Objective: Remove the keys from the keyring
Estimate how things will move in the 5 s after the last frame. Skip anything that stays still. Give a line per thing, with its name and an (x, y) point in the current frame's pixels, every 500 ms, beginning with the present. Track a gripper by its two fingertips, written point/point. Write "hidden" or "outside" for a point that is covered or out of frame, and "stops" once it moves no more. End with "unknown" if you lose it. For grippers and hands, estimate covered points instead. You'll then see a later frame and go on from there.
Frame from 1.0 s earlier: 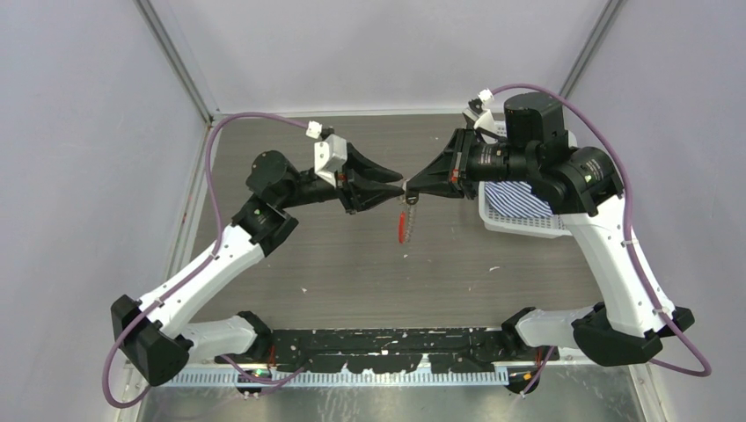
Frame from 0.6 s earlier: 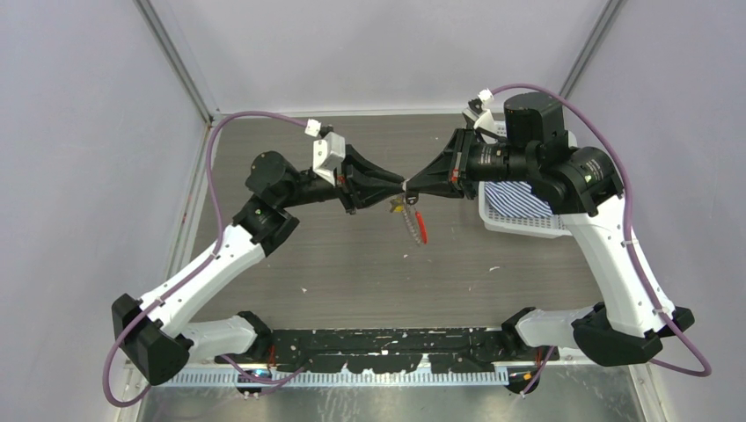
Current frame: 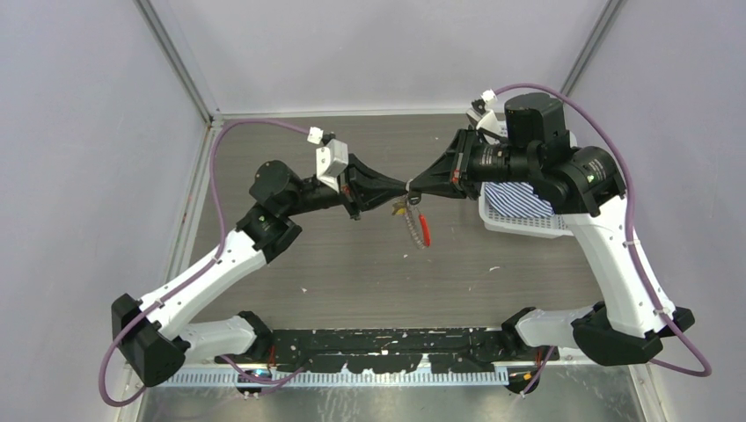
large metal keyring with red grip: (414, 220) (393, 223) (389, 217) (399, 214) (403, 217) (400, 212) (394, 217) (387, 223) (388, 226) (387, 227) (381, 228)
key with black tag: (414, 195) (416, 197) (415, 196) (415, 196) (418, 198) (428, 204) (424, 206) (413, 212) stops
robot's left gripper: (407, 185)/(408, 186) (397, 184)/(397, 185) (396, 183)/(396, 184) (397, 181)/(397, 182) (399, 180)/(399, 181) (390, 178)/(390, 179) (384, 184)/(384, 184) (379, 196)/(379, 197) (377, 197)/(377, 198) (375, 200)/(376, 201) (370, 204)/(370, 204)
robot's right gripper: (413, 185)/(414, 186) (416, 188)/(417, 189) (414, 188)/(415, 189) (414, 187)/(415, 188) (414, 188)/(415, 188) (430, 192)/(431, 193) (430, 199)/(431, 200) (414, 206)/(415, 206) (413, 211)/(415, 211) (412, 209)/(418, 210) (410, 195)/(438, 200)

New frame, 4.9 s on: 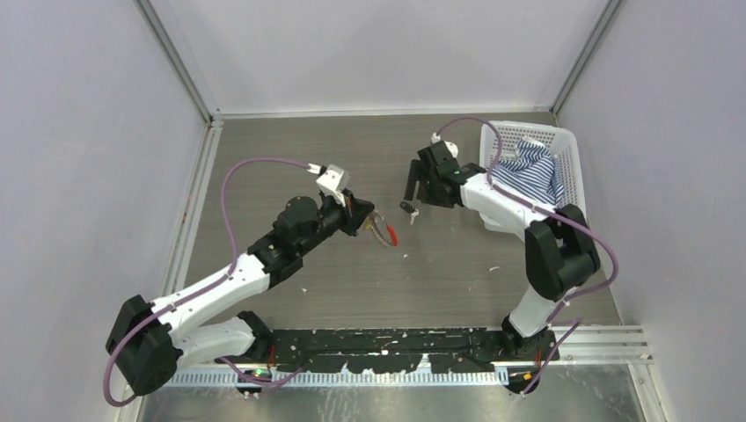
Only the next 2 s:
large metal keyring with red grip: (382, 228) (370, 226) (362, 221) stops
robot's left gripper: (372, 203)/(372, 203) (354, 204)/(354, 204) (338, 189)/(352, 187) (318, 187)/(349, 183) (302, 186)/(335, 183)
robot's right gripper: (410, 197)/(437, 202) (415, 186)/(444, 193) (414, 187)/(444, 194) (416, 181)/(449, 189) (424, 166)/(457, 175)

